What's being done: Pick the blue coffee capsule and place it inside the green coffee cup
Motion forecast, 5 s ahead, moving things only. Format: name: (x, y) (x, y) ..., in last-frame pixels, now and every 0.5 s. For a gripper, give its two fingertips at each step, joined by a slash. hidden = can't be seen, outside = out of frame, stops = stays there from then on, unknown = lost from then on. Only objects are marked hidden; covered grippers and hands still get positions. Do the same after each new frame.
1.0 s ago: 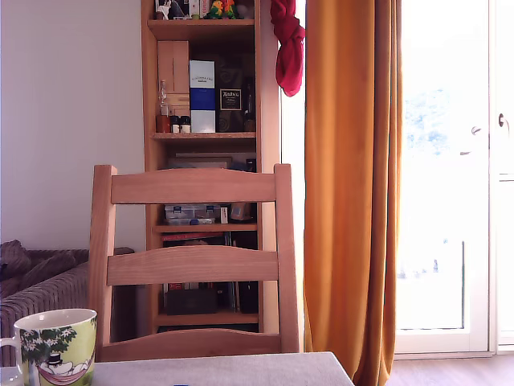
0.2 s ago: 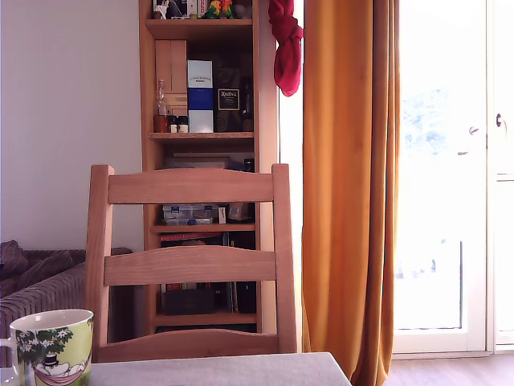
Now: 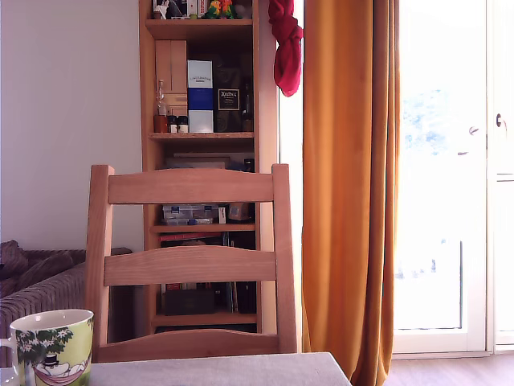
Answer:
blue coffee capsule: hidden hidden hidden hidden hidden hidden hidden (163, 347) (106, 317) (49, 288) hidden
gripper: outside (46, 182)/(46, 182) (106, 272)/(126, 260) (150, 330)/(198, 320) (167, 380)/(218, 380) outside outside outside (110, 291)/(130, 290) (38, 301)/(62, 301) (22, 306)/(59, 306)

